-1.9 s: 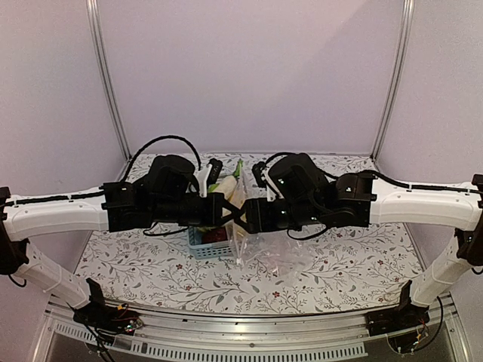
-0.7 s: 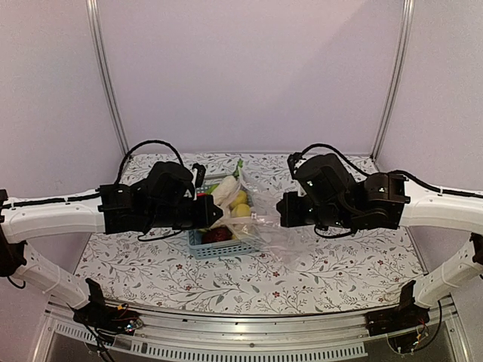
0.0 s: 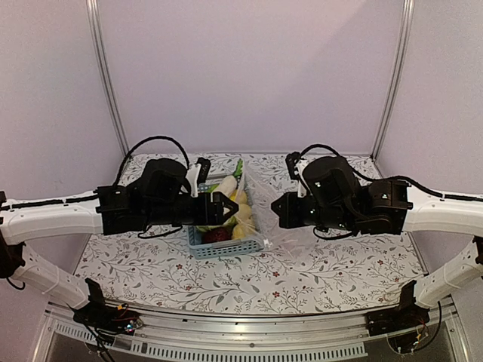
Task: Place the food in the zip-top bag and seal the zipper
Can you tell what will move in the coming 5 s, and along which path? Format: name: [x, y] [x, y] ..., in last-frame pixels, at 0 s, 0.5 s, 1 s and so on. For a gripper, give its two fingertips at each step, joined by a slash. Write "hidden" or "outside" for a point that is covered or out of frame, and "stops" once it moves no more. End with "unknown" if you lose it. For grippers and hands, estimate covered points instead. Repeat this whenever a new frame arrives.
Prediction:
clear zip-top bag: [273, 218] [276, 208] [278, 199] [282, 202] [284, 209] [288, 228] [295, 269] [297, 277] [298, 269] [291, 264] [284, 260]
robot's left gripper: [218, 210]/[238, 208] [225, 219]/[254, 229] [238, 207]/[273, 221] [249, 201]/[262, 207] [257, 207]/[258, 209] [259, 206]/[260, 208] [269, 236]/[270, 238] [271, 240]/[271, 241] [259, 223]/[270, 240] [272, 221]/[275, 226] [272, 225]/[273, 225]
robot's right gripper: [274, 205]/[274, 205] [278, 185]/[278, 185] [284, 175]/[284, 175] [285, 176]/[285, 176] [286, 186]/[299, 192] [318, 183]/[337, 176] [285, 233]/[294, 207] [286, 243]/[287, 235] [289, 232]/[289, 232] [285, 224]/[285, 224] [286, 221]/[287, 221]

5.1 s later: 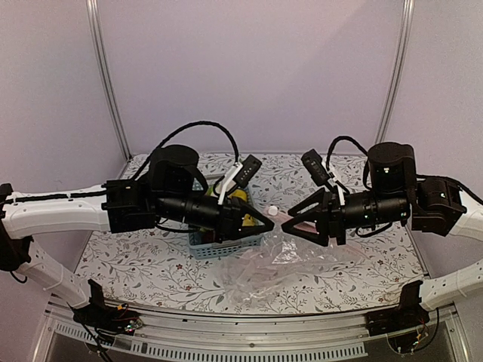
clear zip-top bag: [282, 259] [282, 259] [283, 259] [285, 262] [282, 265] [268, 251] [269, 247] [256, 237] [240, 229] [228, 224] [224, 222]
robot's left gripper: [272, 225]/[272, 225] [273, 228]/[273, 228] [273, 228]/[273, 228] [274, 227]/[274, 228] [274, 227]/[274, 227] [267, 221]/[267, 221] [259, 210]/[259, 210] [235, 196]/[235, 196] [208, 184]/[208, 184] [194, 179]/[194, 179] [188, 172]/[188, 172]
robot's right gripper: [283, 226]/[289, 214] [266, 221]/[272, 211] [265, 218]/[269, 212] [270, 214]/[271, 213] [270, 215]/[271, 214] [269, 212]/[270, 211] [273, 209]/[273, 208] [275, 210]/[275, 209] [277, 210]/[278, 209] [282, 210]/[283, 209] [285, 218]/[293, 207]

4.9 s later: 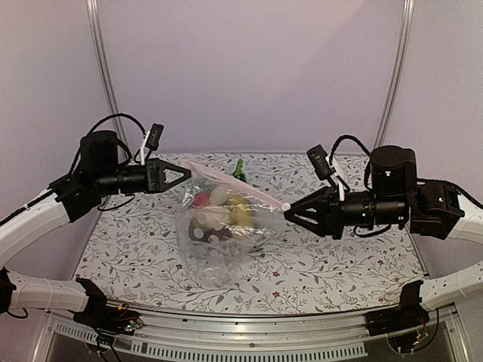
clear zip-top bag: [223, 221] [227, 228] [235, 238] [239, 241] [240, 241] [240, 240] [281, 220] [333, 196] [329, 206] [296, 221] [290, 221]
robot's left gripper: [190, 174]/[190, 174] [201, 186]/[201, 186] [223, 198]/[223, 198] [225, 201]/[225, 201] [226, 202]/[226, 202] [226, 202]/[226, 202] [217, 184]/[229, 192] [204, 171]/[221, 176] [221, 190]/[237, 191] [248, 215]/[260, 212] [262, 218]/[271, 214]
robot's right gripper: [285, 215]/[290, 209] [291, 213]/[307, 196] [273, 221]/[287, 206] [265, 218]/[275, 207] [262, 216]/[267, 210] [261, 210]/[262, 209] [293, 193]/[293, 193] [365, 153]/[365, 153] [300, 206]/[300, 206] [274, 200]/[274, 200] [271, 199]/[271, 199]

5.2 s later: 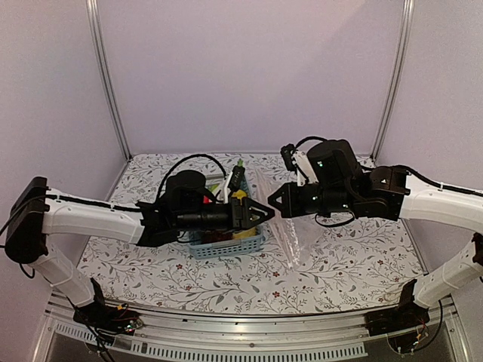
clear zip-top bag: [288, 221] [291, 224] [291, 219] [295, 218] [303, 220] [305, 220] [304, 221] stops
robot's left gripper: [266, 217]/[274, 214] [265, 221]/[265, 221] [249, 218]/[249, 218] [247, 214]/[263, 213] [199, 204]/[226, 203] [180, 206]/[208, 204] [193, 210]/[217, 211] [198, 213]/[221, 215] [206, 213]/[216, 214] [201, 211]/[208, 211] [192, 191]/[197, 192]
robot's right gripper: [270, 199]/[270, 199] [279, 202]/[279, 202] [301, 194]/[301, 194] [301, 195]/[301, 195] [297, 198]/[297, 198] [293, 197]/[293, 197] [291, 197]/[291, 197] [286, 201]/[286, 201] stops

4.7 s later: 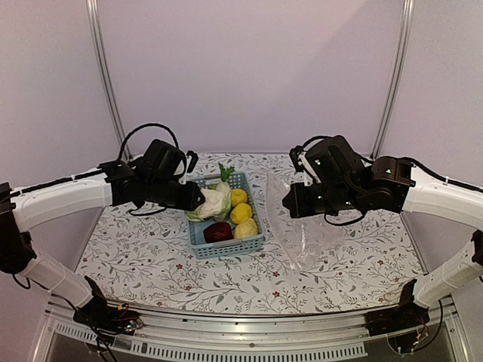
clear zip-top bag: [302, 223] [300, 222] [299, 221] [299, 219] [299, 219] [299, 219] [299, 219] [298, 217] [295, 216] [294, 216] [298, 216]
white cauliflower with green leaves: [209, 204] [216, 214] [221, 222] [206, 223] [205, 224] [204, 224] [201, 221] [196, 200] [216, 177] [247, 177] [249, 190]
white radish with green top: [223, 189] [223, 196] [222, 203] [223, 207] [223, 207] [222, 207] [221, 208] stops
robot's left gripper: [197, 200]/[203, 200] [202, 183]/[203, 183] [205, 196]/[224, 198] [195, 212]/[223, 212] [191, 212]/[220, 222] [196, 211]/[218, 222] [198, 211]/[209, 217] [183, 187]/[195, 189] [207, 170]/[214, 171] [239, 166]/[242, 166] [237, 184]/[241, 184]
robot's right gripper: [285, 202]/[285, 202] [283, 200]/[283, 200] [283, 198]/[283, 198] [285, 197]/[285, 197] [284, 196]/[284, 196] [284, 196]/[284, 196] [286, 195]/[286, 195] [287, 193]/[287, 193] [281, 192]/[281, 192] [280, 190]/[280, 190] [285, 180]/[285, 180]

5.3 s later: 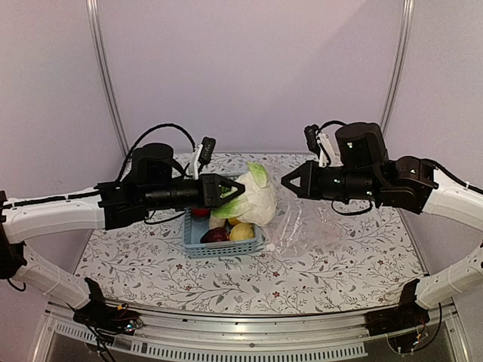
clear zip-top bag: [300, 216] [307, 221] [291, 211] [274, 203] [272, 207] [278, 214] [281, 216] [282, 215] [289, 210] [284, 213] [283, 211]
white cauliflower with green leaves: [251, 198] [264, 208] [272, 213] [266, 201] [272, 212] [286, 224] [291, 226] [291, 227] [291, 232] [278, 250] [279, 246]
robot's left gripper: [239, 189]/[243, 189] [258, 194]/[263, 194] [266, 203]/[270, 204] [258, 189]/[263, 189] [248, 187]/[267, 186] [223, 175]/[243, 174] [232, 224]/[251, 221] [247, 228]/[254, 226] [277, 184]/[277, 184] [260, 193]/[260, 193] [245, 189]/[249, 188]
robot's right gripper: [284, 180]/[284, 180] [275, 183]/[275, 183] [274, 180]/[274, 180] [262, 187]/[262, 187] [263, 187]/[263, 187] [270, 186]/[270, 186] [272, 186]/[272, 186] [272, 187]/[272, 187] [292, 182]/[292, 182] [310, 177]/[310, 177] [308, 170]/[308, 170]

